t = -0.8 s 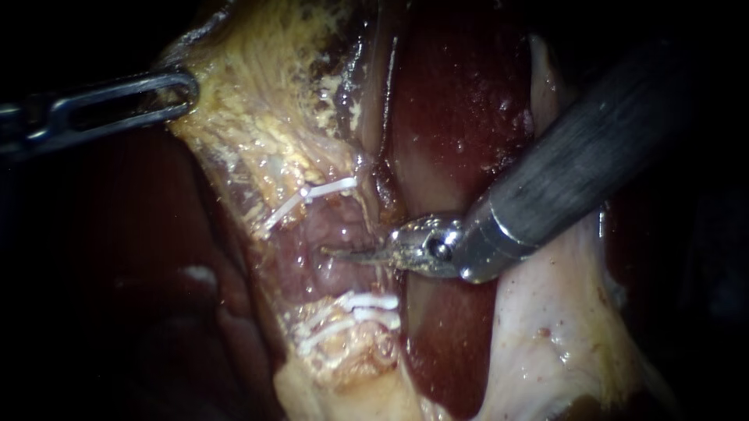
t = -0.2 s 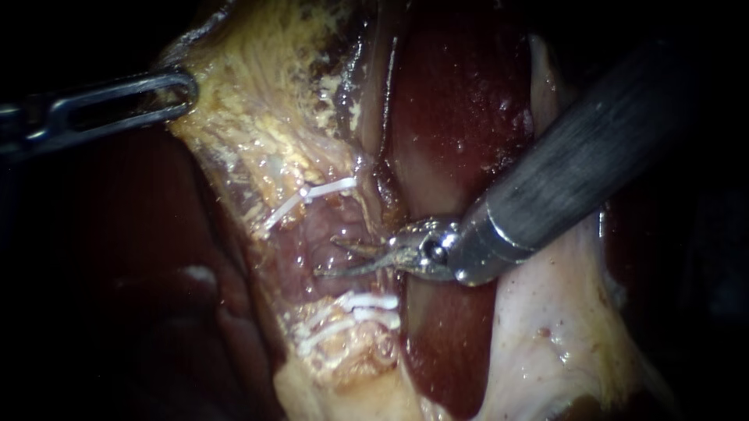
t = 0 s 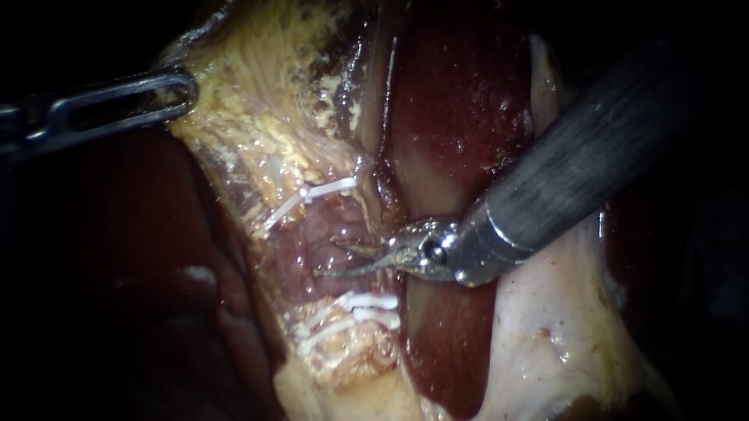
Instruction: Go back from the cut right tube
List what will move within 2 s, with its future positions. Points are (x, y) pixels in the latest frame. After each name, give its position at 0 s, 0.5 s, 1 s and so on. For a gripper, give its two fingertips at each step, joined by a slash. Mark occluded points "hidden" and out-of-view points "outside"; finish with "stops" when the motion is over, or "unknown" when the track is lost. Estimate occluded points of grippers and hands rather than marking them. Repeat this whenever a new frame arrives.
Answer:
yellowish gallbladder: (287, 98) (286, 98) (286, 98) (297, 101) (320, 109)
left gripper: (195, 87)/(193, 97) (193, 85)/(191, 96) (192, 85)/(190, 96) (218, 92)/(216, 103) (274, 106)/(272, 117)
right gripper: (332, 240)/(314, 272) (345, 265)/(342, 313) (409, 220)/(416, 282) (438, 200)/(449, 268) (443, 200)/(452, 268)

